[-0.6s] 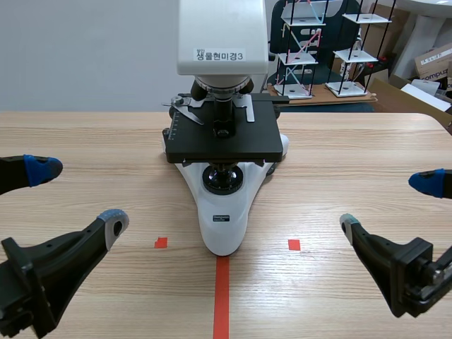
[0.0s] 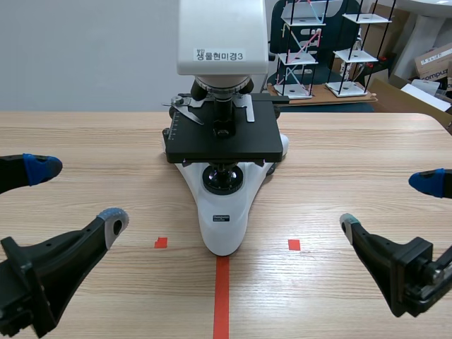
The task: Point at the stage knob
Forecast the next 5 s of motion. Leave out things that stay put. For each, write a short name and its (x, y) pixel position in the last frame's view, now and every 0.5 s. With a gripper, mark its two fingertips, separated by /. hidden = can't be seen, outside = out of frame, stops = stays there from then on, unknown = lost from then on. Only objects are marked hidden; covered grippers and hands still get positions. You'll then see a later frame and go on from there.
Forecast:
robot's right gripper: (350, 221)/(411, 183) (350, 221)/(411, 183) (350, 221)/(411, 183) (350, 221)/(411, 183) (350, 221)/(411, 183) (350, 221)/(411, 183) (393, 181)/(393, 181) (346, 177)/(346, 177) (309, 134)/(309, 134) (305, 132)/(305, 132) (304, 134)/(304, 134)

